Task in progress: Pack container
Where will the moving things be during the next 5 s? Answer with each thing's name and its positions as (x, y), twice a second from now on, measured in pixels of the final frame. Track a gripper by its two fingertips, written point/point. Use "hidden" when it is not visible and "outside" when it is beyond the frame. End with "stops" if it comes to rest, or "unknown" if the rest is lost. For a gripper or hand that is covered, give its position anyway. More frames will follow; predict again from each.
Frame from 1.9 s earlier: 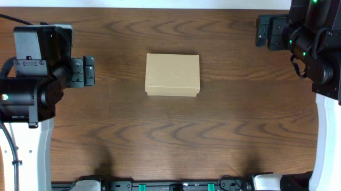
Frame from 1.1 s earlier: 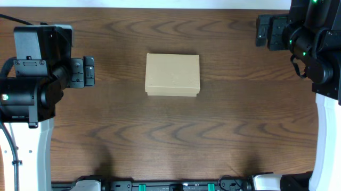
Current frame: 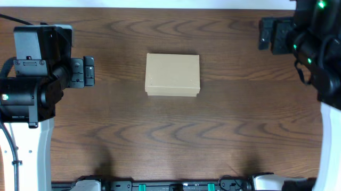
robot's right gripper: (262, 23)/(304, 21) (268, 40)/(312, 39) (257, 77)/(293, 77) (252, 97)/(285, 98) (255, 106)/(289, 108) (262, 106)/(296, 111) (256, 107)/(286, 113) (252, 107)/(278, 115) stops

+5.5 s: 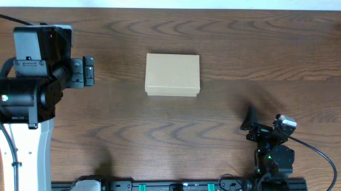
robot's left gripper: (48, 62)/(86, 65) (27, 61)/(71, 60) (41, 76)/(81, 72) (46, 96)/(84, 91) (50, 101)/(87, 96) (52, 104)/(88, 99) (52, 104)/(88, 99) (54, 104)/(89, 99) (62, 104)/(95, 101) (64, 105)/(96, 101) (70, 107)/(100, 105)

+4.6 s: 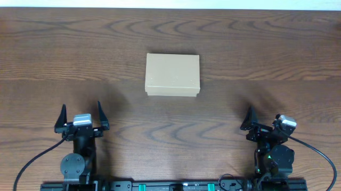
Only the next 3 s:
robot's left gripper: (66, 105)/(97, 102) (71, 108)/(101, 106) stops

